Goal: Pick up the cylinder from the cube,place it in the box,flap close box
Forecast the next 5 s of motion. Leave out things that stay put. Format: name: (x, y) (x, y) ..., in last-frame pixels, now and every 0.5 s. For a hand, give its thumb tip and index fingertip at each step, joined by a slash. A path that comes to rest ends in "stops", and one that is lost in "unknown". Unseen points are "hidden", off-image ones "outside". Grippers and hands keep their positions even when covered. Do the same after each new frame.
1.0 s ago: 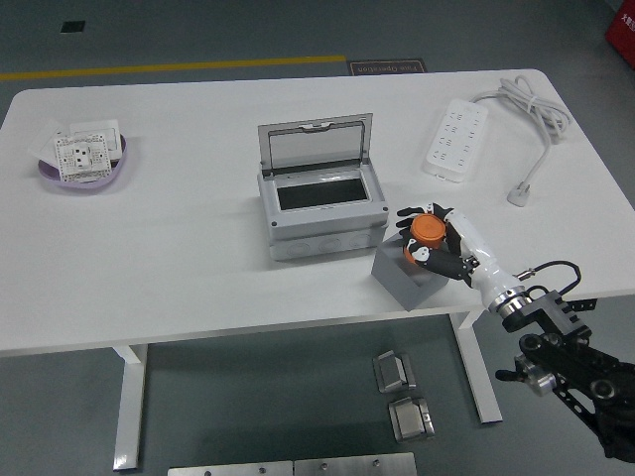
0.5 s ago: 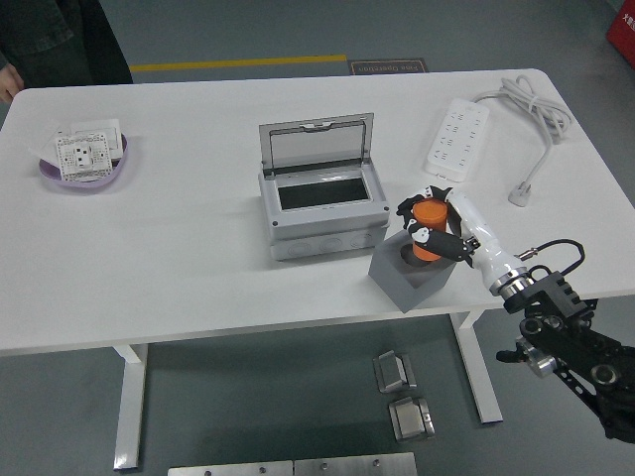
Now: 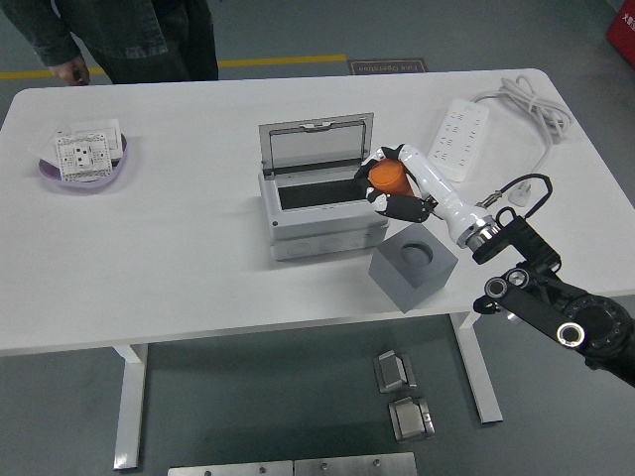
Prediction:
orange cylinder: (393, 182) (336, 167) (339, 177) (340, 180) (341, 186) (345, 187) (340, 192) (315, 202) hidden hidden hidden
white and black robot hand: (369, 192)/(357, 177) (312, 183)/(298, 169) (314, 192)/(301, 180) (317, 194)/(298, 176) (319, 193)/(286, 152) (322, 190)/(297, 146) (307, 159)/(282, 108) (301, 140)/(280, 92) (312, 117)/(301, 71) (318, 140)/(320, 92) (301, 174)/(299, 122)
human hand on the left: (86, 78)/(77, 87) (103, 70)/(96, 76) (177, 61)/(171, 65) (202, 53)/(195, 56) (197, 52)/(191, 55) (191, 56)/(185, 59) (194, 44)/(190, 48) (200, 50)/(196, 53) (196, 64)/(189, 67) stops
human hand on the right: outside outside (300, 76)/(300, 91) (310, 120)/(317, 142) (311, 121)/(319, 145) (321, 126)/(332, 156) (368, 157)/(379, 194) (372, 159)/(377, 176) (308, 124)/(315, 150) stops

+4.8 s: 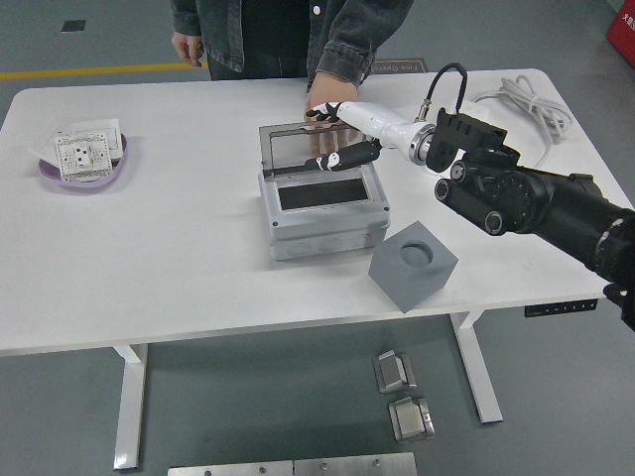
transparent hinged box lid: (316, 146) (316, 156) (316, 163) (316, 172) (316, 187) stops
white and black robot hand: (306, 164)/(306, 114) (295, 189)/(289, 134) (300, 206)/(293, 150) (307, 219)/(299, 161) (332, 204)/(327, 146) (422, 158)/(429, 96) (546, 115)/(548, 62) (633, 117)/(591, 49) (633, 120)/(587, 53) (633, 117)/(584, 56) (623, 91)/(582, 50)
human hand on the left: (197, 63)/(190, 66) (195, 63)/(189, 65) (202, 54)/(195, 56) (199, 43)/(193, 47) (144, 29)/(139, 33) (40, 5)/(34, 11) outside outside outside outside outside
human hand on the right: (307, 124)/(316, 157) (308, 120)/(316, 151) (309, 119)/(316, 152) (309, 119)/(316, 152) (264, 105)/(272, 130) (91, 40)/(84, 57) outside outside outside outside outside

